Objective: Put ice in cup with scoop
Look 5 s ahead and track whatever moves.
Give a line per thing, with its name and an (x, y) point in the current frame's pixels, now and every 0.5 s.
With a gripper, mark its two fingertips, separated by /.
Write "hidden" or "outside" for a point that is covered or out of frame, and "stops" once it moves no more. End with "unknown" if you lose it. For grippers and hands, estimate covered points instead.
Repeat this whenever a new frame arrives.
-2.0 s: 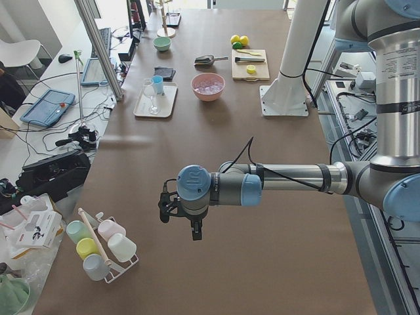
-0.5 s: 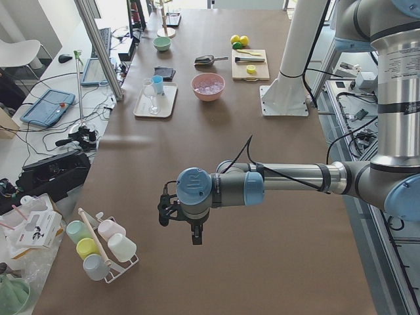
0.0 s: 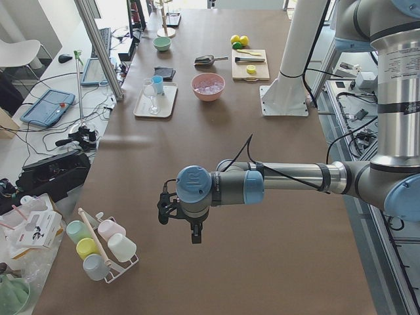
robot's left gripper: (198, 236)/(198, 211) (196, 226)/(198, 202) (193, 195)/(201, 176) (197, 166)/(209, 151) (200, 141)/(214, 129) (205, 126)/(219, 118) (209, 117)/(224, 113) (208, 114)/(223, 110) (206, 111)/(220, 109) (204, 110)/(218, 108) (201, 108)/(216, 106)
robot's right gripper: (212, 9)/(210, 5) (213, 18)/(212, 13) (215, 30)/(214, 25) (217, 45)/(217, 38) (218, 57)/(218, 50) (221, 63)/(221, 56) (222, 64)/(222, 57) (223, 65)/(223, 57) (223, 65)/(223, 58) stops

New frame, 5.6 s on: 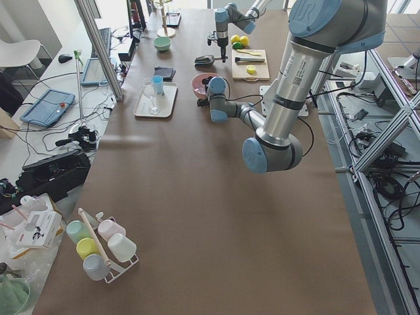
metal scoop: (207, 60) (204, 53) (200, 46) (197, 39) (196, 41) (198, 44) (205, 47) (213, 50) (218, 54) (223, 58) (224, 61)
robot's right gripper: (223, 64)/(223, 62) (224, 62)/(224, 60) (220, 51)/(220, 50) (213, 41)/(212, 39) (212, 41)/(211, 39) (213, 39)/(212, 37) (219, 39)/(217, 37) (230, 40)/(227, 38) (236, 43)/(234, 41) (239, 41)/(236, 40) (235, 42)/(232, 41)

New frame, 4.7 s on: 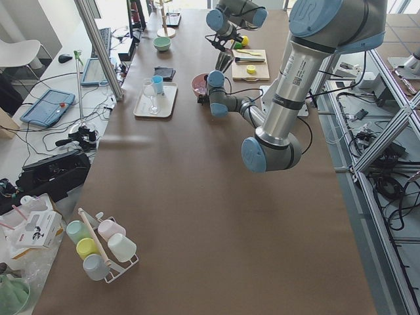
metal scoop: (225, 59) (223, 62) (222, 64) (220, 68) (218, 72) (216, 75) (214, 78) stops
robot's right gripper: (237, 41)/(234, 40) (234, 42)/(231, 41) (231, 45)/(227, 44) (228, 48)/(225, 47) (228, 50)/(225, 49) (226, 54)/(223, 52) (225, 57)/(222, 56) (224, 60)/(221, 58) (224, 60)/(221, 59) (223, 62)/(220, 61) (223, 64)/(220, 63)

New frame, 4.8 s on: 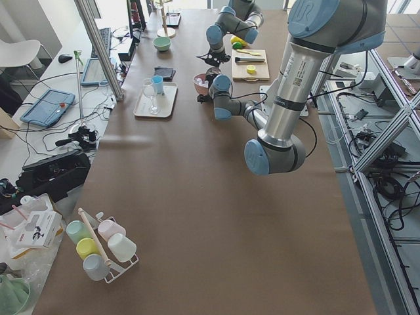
robot's right gripper: (223, 63)/(220, 62) (222, 65)/(219, 64) (221, 69)/(218, 68) stops

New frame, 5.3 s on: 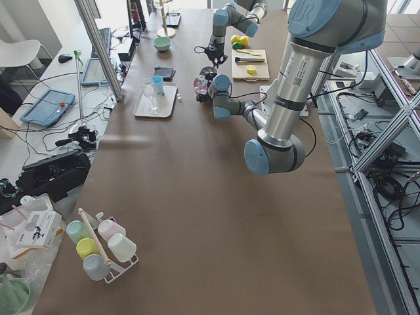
metal scoop: (208, 73) (202, 69) (192, 64) (181, 59) (173, 58) (167, 60) (169, 60) (172, 61) (173, 62) (174, 62) (178, 61)
robot's right gripper: (216, 69)/(213, 68) (211, 64)/(208, 62) (207, 58)/(205, 57) (199, 55)/(198, 53) (186, 57)/(185, 56) (184, 57)/(183, 56) (189, 55)/(189, 53) (193, 56)/(192, 54) stops

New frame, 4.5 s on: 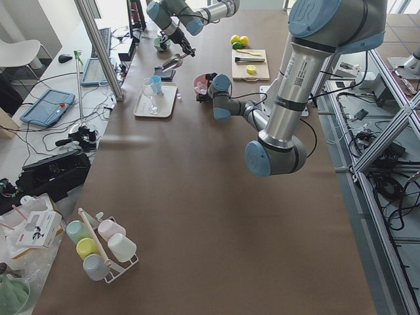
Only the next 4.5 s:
metal scoop: (174, 62) (178, 61) (182, 59) (187, 57) (196, 51) (203, 50) (206, 54) (206, 58) (205, 60) (205, 62)
robot's left gripper: (200, 102)/(215, 103) (200, 102)/(215, 102) (200, 102)/(215, 102) (200, 101)/(214, 102) (198, 104)/(213, 105) (198, 116)/(214, 116) (191, 137)/(208, 135) (182, 171)/(199, 162) (179, 203)/(194, 187) (180, 230)/(194, 210)
robot's right gripper: (194, 57)/(193, 55) (195, 57)/(194, 55) (197, 56)/(196, 54) (208, 53)/(208, 51) (217, 50)/(216, 48) (221, 53)/(221, 51) (225, 58)/(224, 57) (224, 62)/(224, 60) (223, 64)/(223, 62) (222, 65)/(222, 64)

